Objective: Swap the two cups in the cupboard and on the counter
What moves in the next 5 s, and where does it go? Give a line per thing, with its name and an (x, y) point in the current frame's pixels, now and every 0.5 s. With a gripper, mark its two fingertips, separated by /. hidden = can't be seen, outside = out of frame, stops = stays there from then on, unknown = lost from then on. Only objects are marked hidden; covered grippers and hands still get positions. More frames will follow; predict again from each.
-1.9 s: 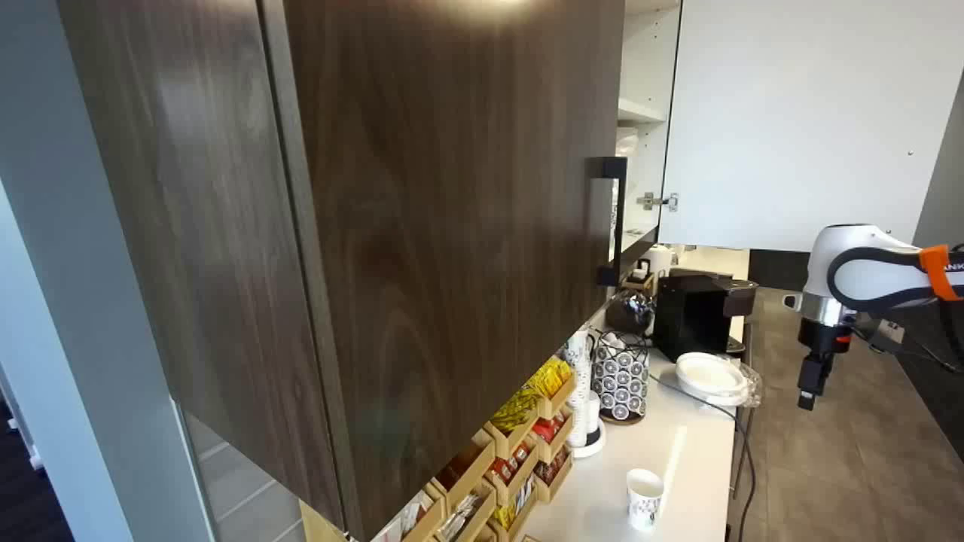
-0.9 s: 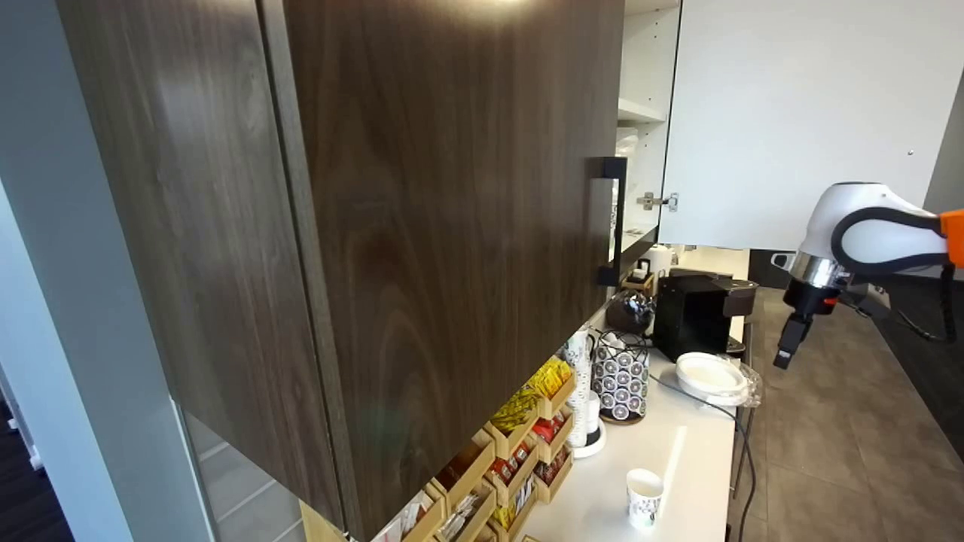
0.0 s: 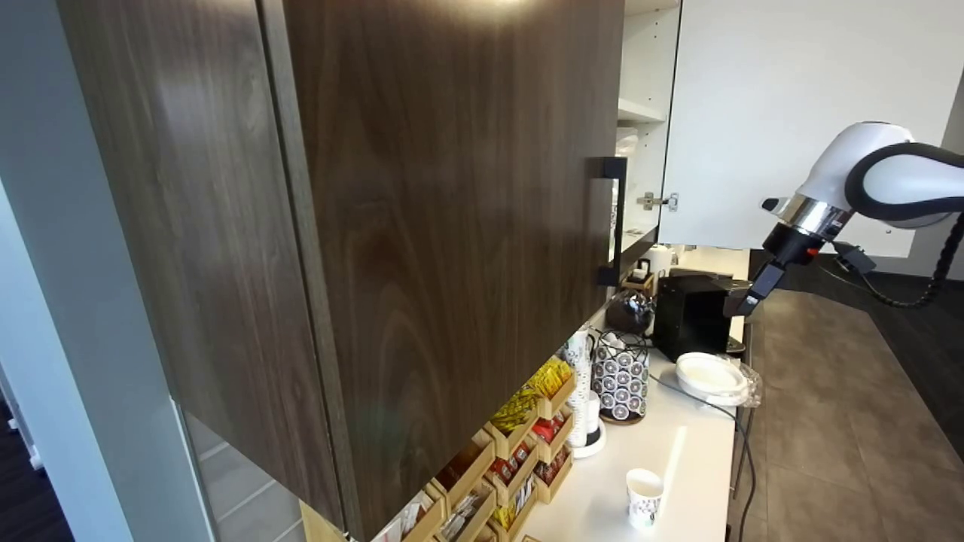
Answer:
white paper cup with green and blue pattern: (615, 217) (615, 217) (615, 217) (615, 217) (615, 217) (615, 217) (615, 217) (615, 217) (618, 217) (628, 216) (654, 221)
gripper: (747, 304)/(743, 313) (720, 259)/(714, 268) (699, 233)/(690, 241) (695, 222)/(682, 227) (680, 208)/(660, 208) (659, 199)/(634, 194) (646, 200)/(617, 193) (641, 205)/(612, 198) (639, 216)/(617, 213) (644, 212)/(640, 212) (670, 201)/(669, 200)

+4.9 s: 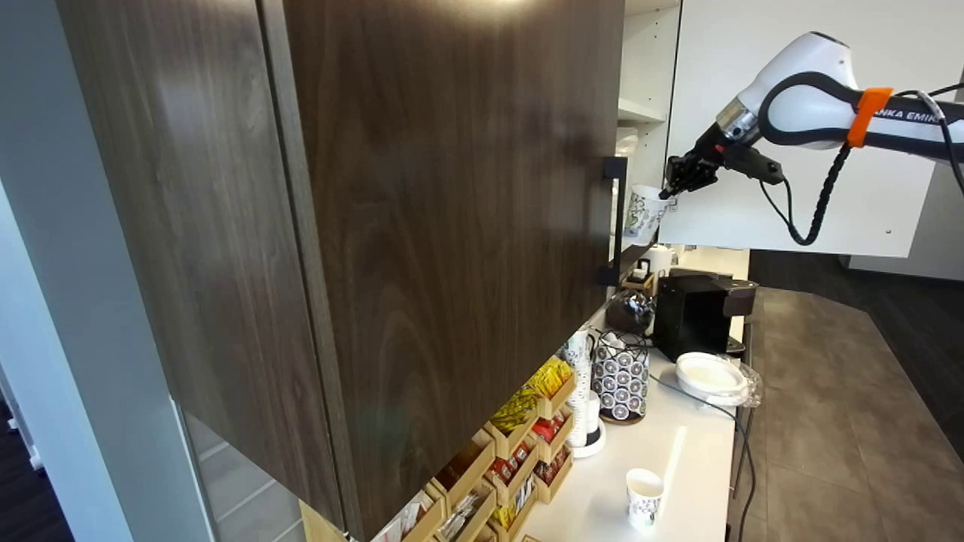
white paper cup with green and blue pattern: (645, 215) (681, 235) (707, 253) (712, 270) (710, 295) (707, 330) (704, 364) (709, 400) (712, 430) (703, 443) (697, 448)
gripper: (665, 199)/(663, 199) (692, 210)/(691, 210) (726, 239)/(726, 239) (727, 241)/(726, 241) (717, 299)/(717, 299) (713, 347)/(712, 347) (712, 361)/(712, 361) (718, 377)/(717, 377) (719, 415)/(719, 415) (709, 427)/(708, 427) (704, 432)/(703, 432)

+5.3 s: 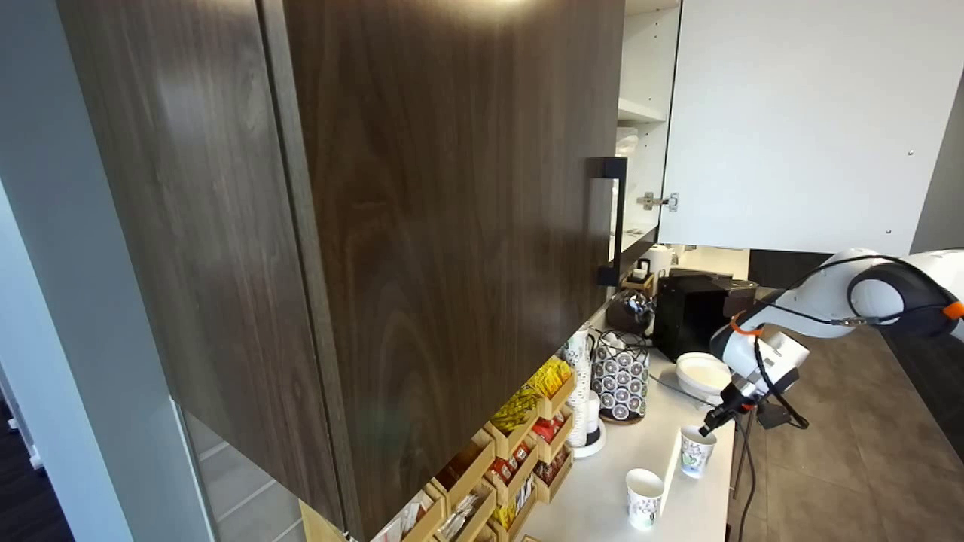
white paper cup with dark pattern: (643, 498) (643, 498) (643, 498) (643, 498) (643, 498) (643, 498) (643, 498) (643, 498) (647, 498) (646, 476) (648, 438)
gripper: (703, 435)/(702, 435) (701, 435)/(697, 436) (704, 413)/(693, 419) (686, 403)/(676, 412) (673, 438)/(667, 451) (668, 458)/(663, 472) (669, 470)/(662, 483) (662, 471)/(654, 481) (657, 483)/(654, 486) (654, 462)/(654, 463) (658, 427)/(658, 427)

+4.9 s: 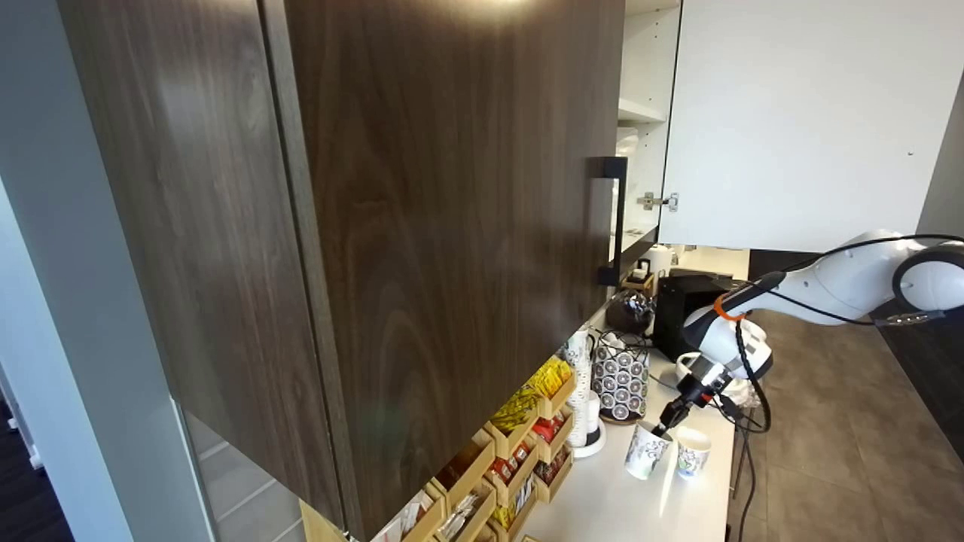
white paper cup with dark pattern: (646, 450) (652, 405) (660, 360) (658, 354) (660, 307) (666, 271) (668, 253) (665, 232) (650, 226) (636, 221) (621, 218)
gripper: (656, 438)/(656, 438) (663, 394)/(663, 394) (672, 350)/(671, 350) (669, 343)/(669, 343) (670, 294)/(670, 294) (678, 252)/(679, 252) (680, 242)/(680, 242) (675, 216)/(676, 216) (658, 206)/(658, 206) (638, 205)/(638, 205) (623, 208)/(623, 208)

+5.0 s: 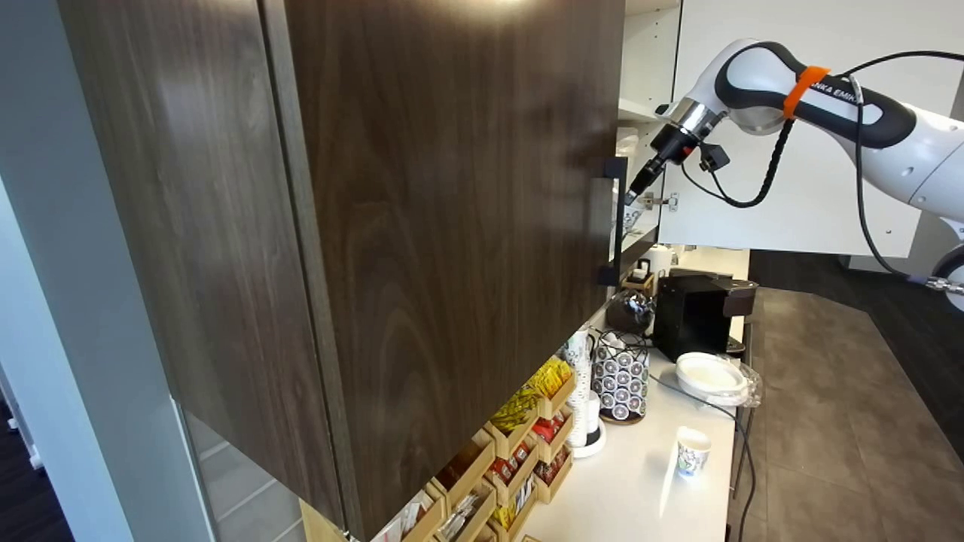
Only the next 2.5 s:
gripper: (623, 208)/(623, 208) (619, 205)/(617, 205) (629, 186)/(625, 186) (662, 160)/(662, 160) (701, 167)/(709, 168) (720, 177)/(729, 179)

